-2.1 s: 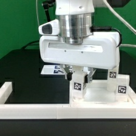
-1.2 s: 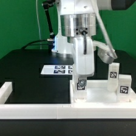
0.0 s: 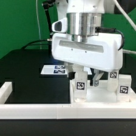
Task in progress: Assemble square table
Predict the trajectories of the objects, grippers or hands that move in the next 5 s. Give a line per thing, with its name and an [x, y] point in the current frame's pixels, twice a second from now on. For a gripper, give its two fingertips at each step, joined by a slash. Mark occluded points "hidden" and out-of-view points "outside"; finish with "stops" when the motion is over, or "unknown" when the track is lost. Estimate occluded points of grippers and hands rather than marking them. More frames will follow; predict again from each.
white table leg: [81, 86] [81, 86] [85, 85] [79, 86] [78, 86] [78, 86] [78, 87] [78, 87] [78, 87] [79, 87] [80, 87]
white square tabletop: [102, 94] [102, 94] [102, 94] [101, 94] [99, 94] [99, 94] [99, 93] [99, 93] [99, 93] [100, 94] [102, 94]
gripper: [73, 79]/[93, 85] [71, 81]/[92, 85] [77, 82]/[84, 85] [71, 84]/[71, 86] [72, 83]/[73, 86] [79, 81]/[95, 85] [65, 81]/[87, 84] [72, 82]/[81, 84] [78, 82]/[80, 85] [81, 82]/[80, 86] [77, 83]/[91, 88]

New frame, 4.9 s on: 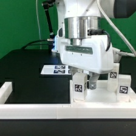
gripper: [78, 83]/[91, 88] [72, 83]/[92, 87] [78, 84]/[84, 87] [81, 84]/[81, 87] [84, 84]/[80, 88] [78, 82]/[89, 87] [72, 82]/[91, 86] [76, 83]/[82, 86] [84, 82]/[79, 86] [83, 80]/[84, 87] [78, 80]/[88, 88]

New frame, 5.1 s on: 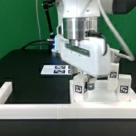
gripper: [75, 81]/[90, 88] [78, 83]/[86, 86] [81, 83]/[80, 86] [86, 84]/[80, 87] [86, 83]/[83, 88] [81, 82]/[88, 89] [73, 83]/[92, 89] [79, 85]/[85, 88] [82, 85]/[81, 88] [83, 85]/[79, 88] [88, 78]/[80, 85]

